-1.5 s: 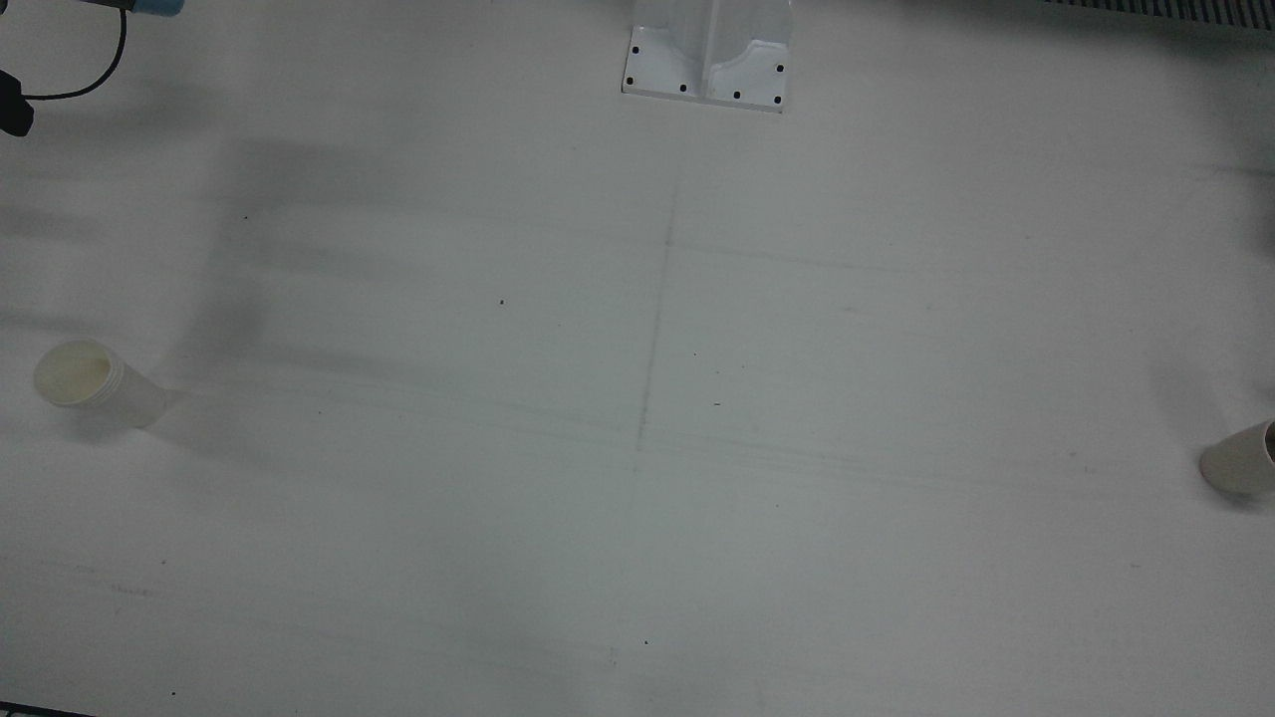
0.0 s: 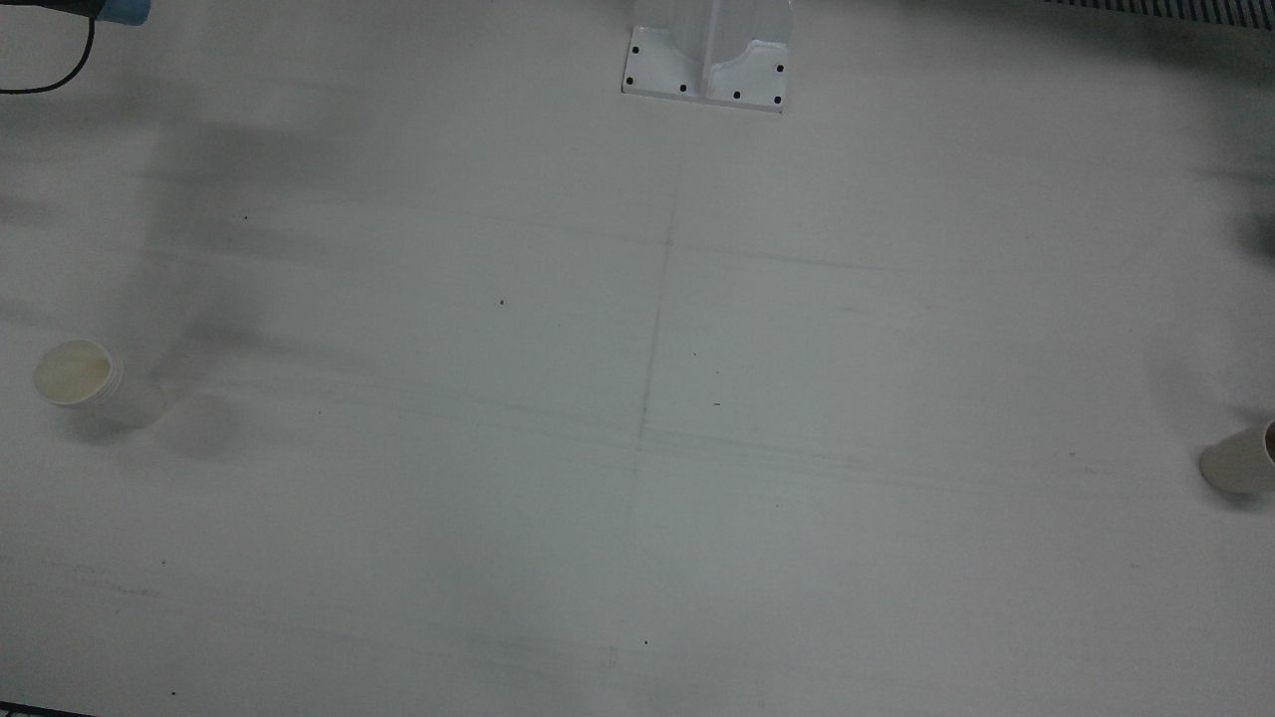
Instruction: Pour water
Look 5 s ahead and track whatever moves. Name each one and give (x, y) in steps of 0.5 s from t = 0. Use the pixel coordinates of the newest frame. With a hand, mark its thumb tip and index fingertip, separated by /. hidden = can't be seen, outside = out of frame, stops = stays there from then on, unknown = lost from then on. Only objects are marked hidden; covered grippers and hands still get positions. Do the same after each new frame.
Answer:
stack of white paper cups: (96, 382) (96, 382) (96, 382) (96, 382) (96, 382) (96, 382) (96, 382) (96, 382) (96, 382) (116, 378) (138, 373)
right robot hand: outside outside outside (1233, 376)/(1273, 456) (1229, 393)/(1265, 462) (1224, 412)/(1257, 470) (1219, 428)/(1249, 476) (1214, 424)/(1245, 478) (1210, 421)/(1241, 480) (1215, 422)/(1245, 481) (1221, 423)/(1250, 483)

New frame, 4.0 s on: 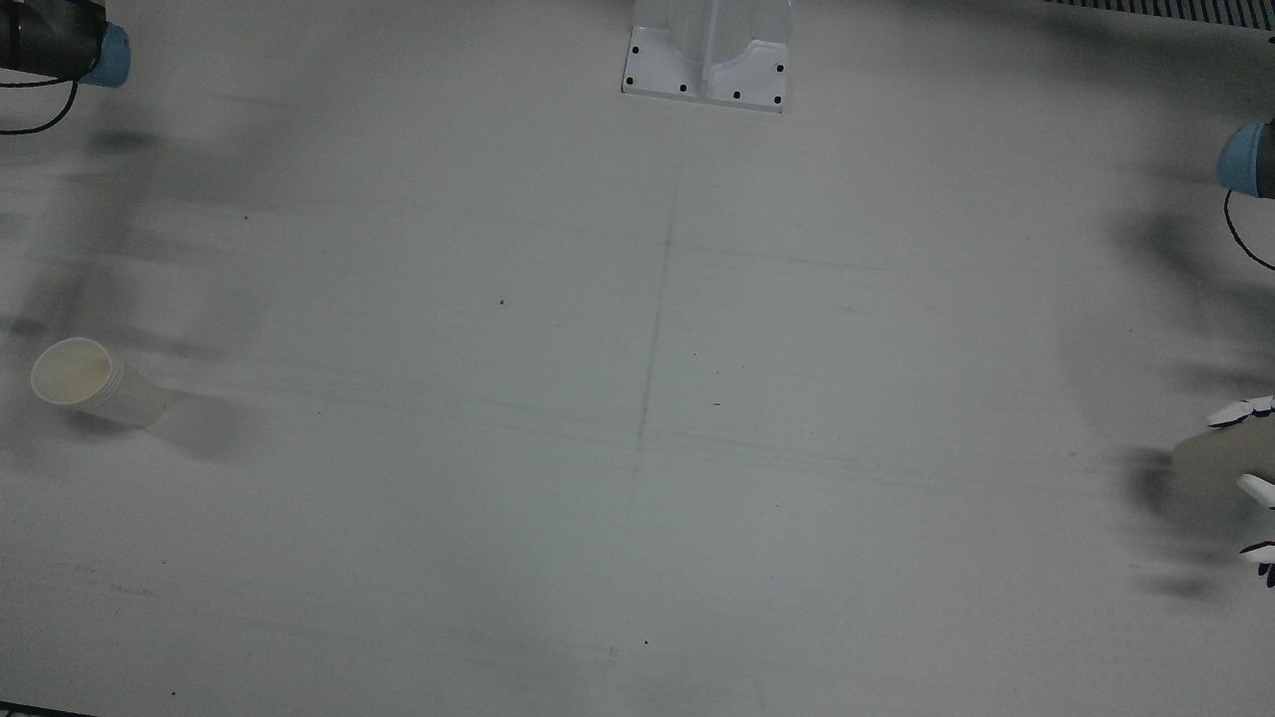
stack of white paper cups: (96, 382) (118, 377) (140, 372) (151, 354) (136, 306) (121, 259) (180, 222) (361, 205) (541, 187) (466, 153) (167, 187)
beige paper cup: (1233, 456) (1236, 457) (1239, 458) (1219, 449) (1146, 420) (1073, 391) (993, 361) (900, 330) (808, 299) (809, 299) (946, 326)
left robot hand: outside outside outside (222, 357)/(192, 393) (213, 326)/(182, 348) (203, 294)/(172, 303) (253, 269)/(228, 275) (400, 254)/(391, 277) (547, 240)/(554, 278) (484, 220)/(488, 225) (220, 240)/(195, 229)
right robot hand: (1209, 420)/(1241, 480) (1215, 422)/(1246, 481) (1221, 423)/(1250, 483) (1202, 415)/(1226, 474) (1124, 382)/(1137, 440) (1046, 350)/(1047, 405) (970, 318)/(953, 372) (896, 284)/(852, 339) (822, 250)/(751, 307) (799, 256)/(752, 306) (916, 287)/(901, 333)

